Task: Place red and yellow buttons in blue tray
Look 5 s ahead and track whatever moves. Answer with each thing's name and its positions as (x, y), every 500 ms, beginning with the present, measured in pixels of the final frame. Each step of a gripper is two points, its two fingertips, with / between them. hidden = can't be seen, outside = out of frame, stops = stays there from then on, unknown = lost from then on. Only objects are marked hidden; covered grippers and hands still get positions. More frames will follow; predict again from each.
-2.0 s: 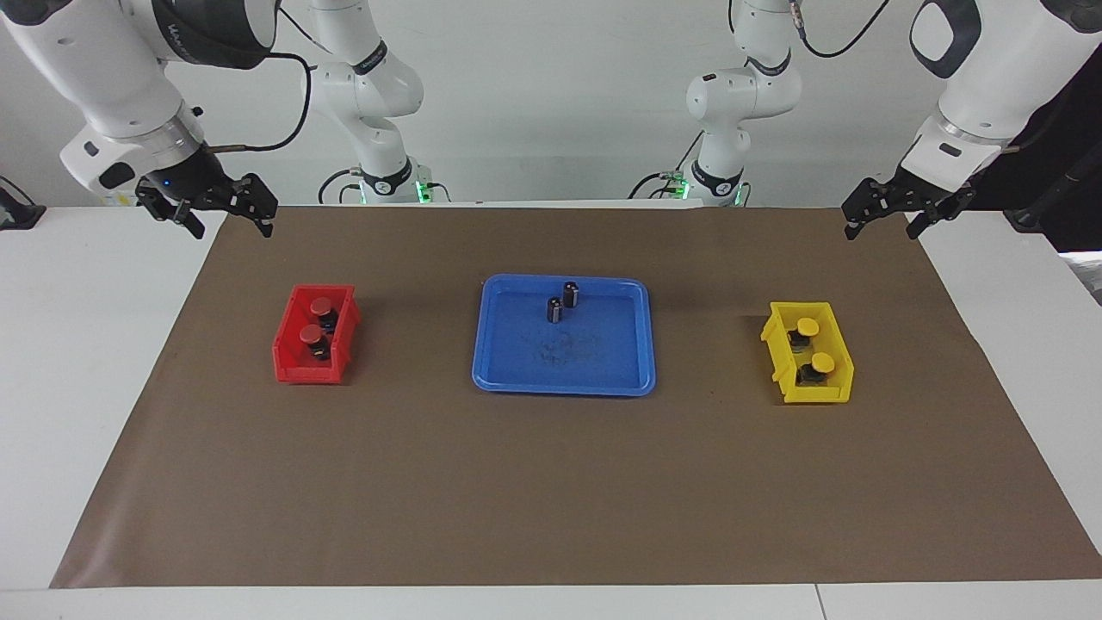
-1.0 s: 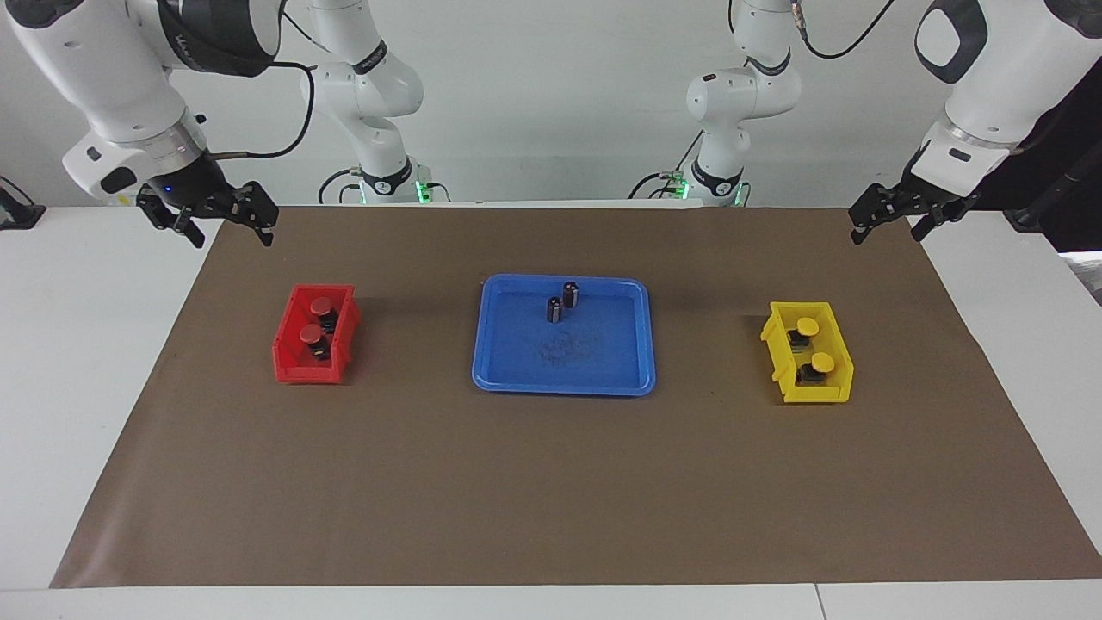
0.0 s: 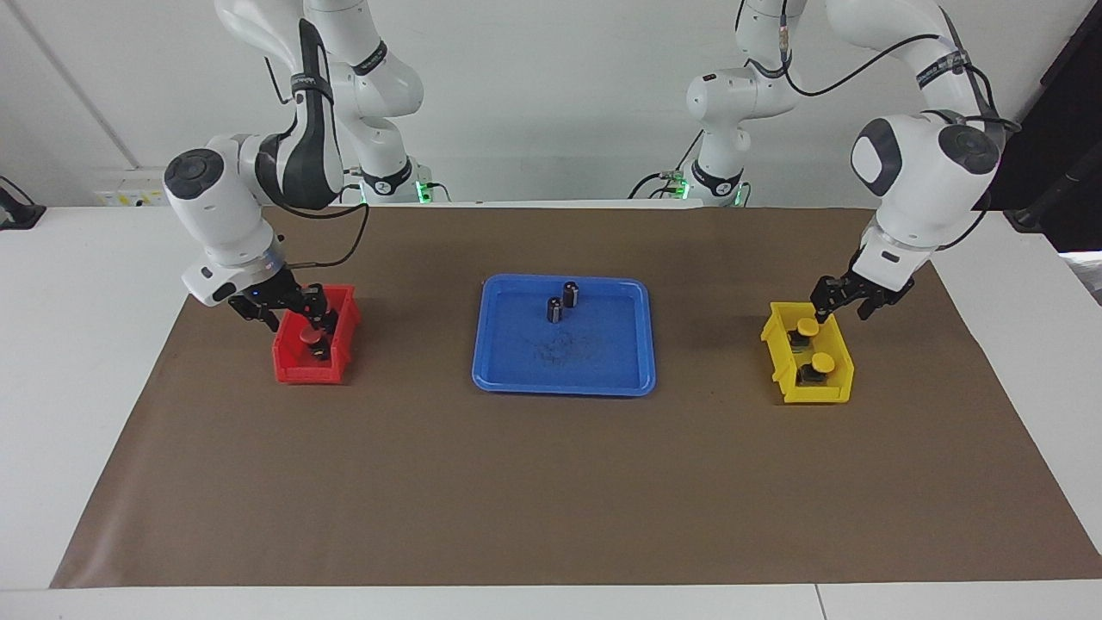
red push button: (315, 341) (315, 341) (315, 341) (315, 341) (315, 341) (326, 334) (432, 332) (526, 347) (531, 358) stops
robot's left gripper: (822, 321)/(862, 317) (801, 330)/(838, 327) (795, 334)/(829, 330) (794, 332)/(836, 329) (823, 288)/(874, 283) (831, 268)/(883, 263) (839, 263)/(892, 257) (827, 295)/(869, 290) (808, 321)/(844, 317) (796, 329)/(830, 326) (798, 334)/(823, 331)
robot's right gripper: (277, 328)/(315, 326) (284, 333)/(318, 332) (289, 336)/(323, 335) (294, 339)/(325, 337) (301, 338)/(326, 337) (294, 331)/(317, 329) (423, 323)/(448, 324) (524, 349)/(545, 351) (521, 355)/(543, 357) (470, 351)/(513, 354) (288, 328)/(329, 326)

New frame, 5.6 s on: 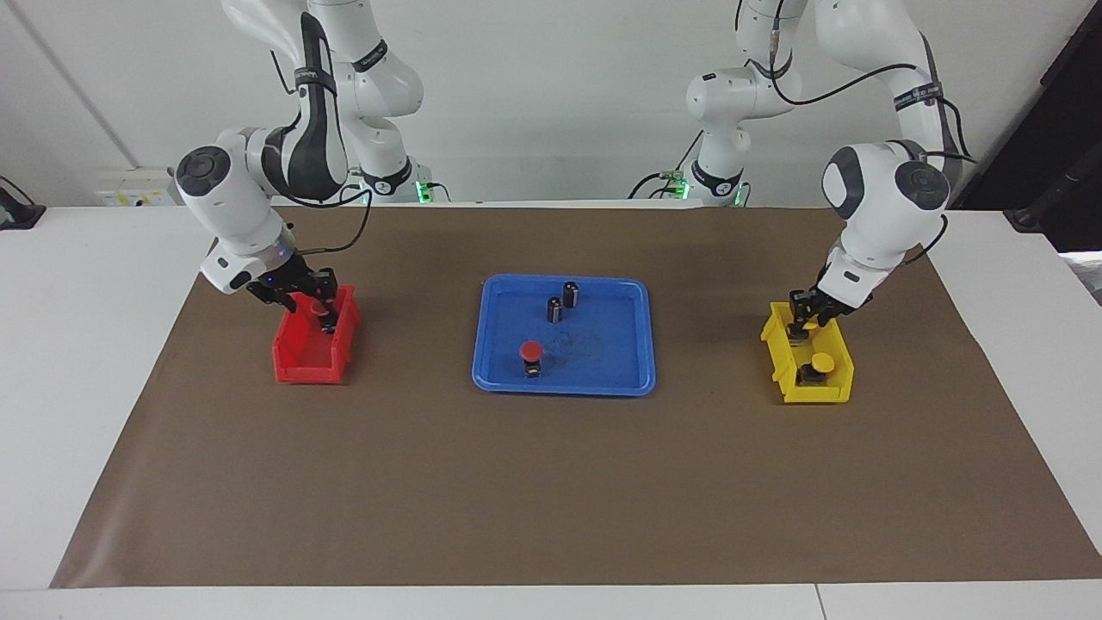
red push button: (324, 313) (323, 315) (320, 317) (335, 319) (381, 323) (397, 330) (470, 341) (499, 350) stops
yellow push button: (802, 329) (737, 300) (616, 302) (593, 317) (588, 340) stops
robot's left gripper: (800, 327)/(820, 325) (747, 290)/(769, 287) (602, 301)/(623, 299) (586, 313)/(607, 312) (578, 340)/(599, 337) (575, 334)/(622, 327) (723, 332)/(773, 325) (800, 345)/(844, 338) (810, 358)/(843, 352) (805, 365)/(837, 359) (810, 369)/(832, 366)
robot's right gripper: (295, 310)/(328, 307) (306, 311)/(337, 309) (311, 313)/(331, 312) (308, 303)/(330, 301) (368, 313)/(392, 312) (384, 320)/(408, 321) (464, 335)/(486, 336) (492, 346)/(513, 347) (488, 345)/(508, 347) stops

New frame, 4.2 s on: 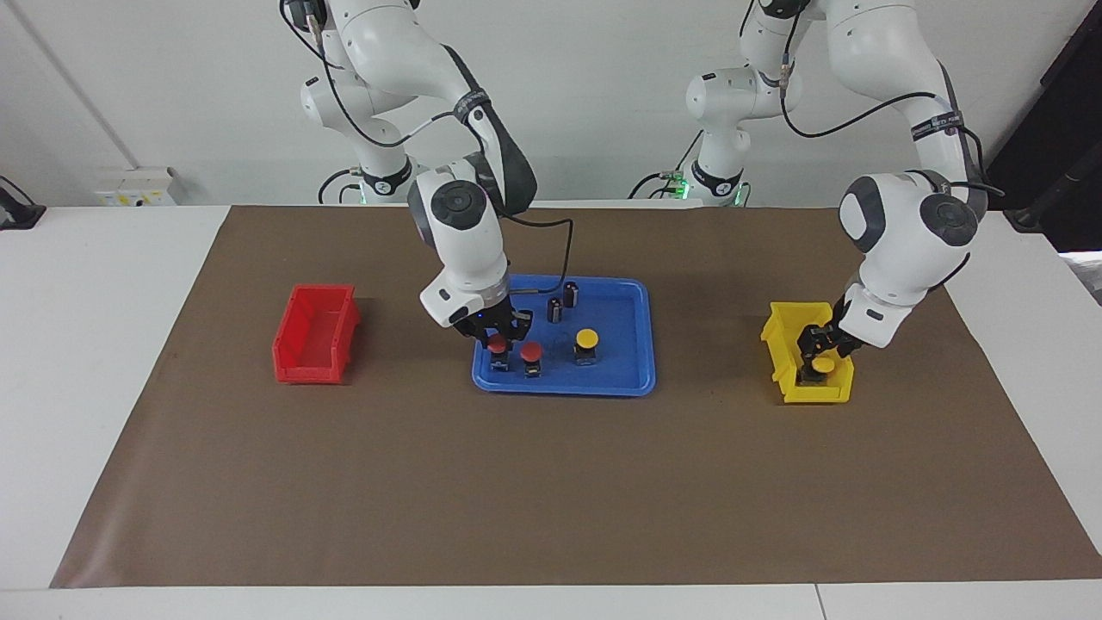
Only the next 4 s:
yellow push button: (816, 369) (816, 369) (815, 366) (794, 343) (738, 330) (667, 336) (623, 341) stops
robot's left gripper: (808, 361)/(842, 355) (805, 366)/(836, 360) (811, 370)/(831, 366) (816, 328)/(839, 325) (685, 328)/(706, 324) (613, 327)/(633, 324) (613, 338)/(633, 335) (608, 338)/(644, 331) (644, 308)/(691, 299)
robot's right gripper: (488, 346)/(508, 347) (484, 345)/(511, 347) (474, 339)/(504, 341) (348, 298)/(406, 305) (210, 232)/(272, 236) (181, 232)/(243, 233) stops

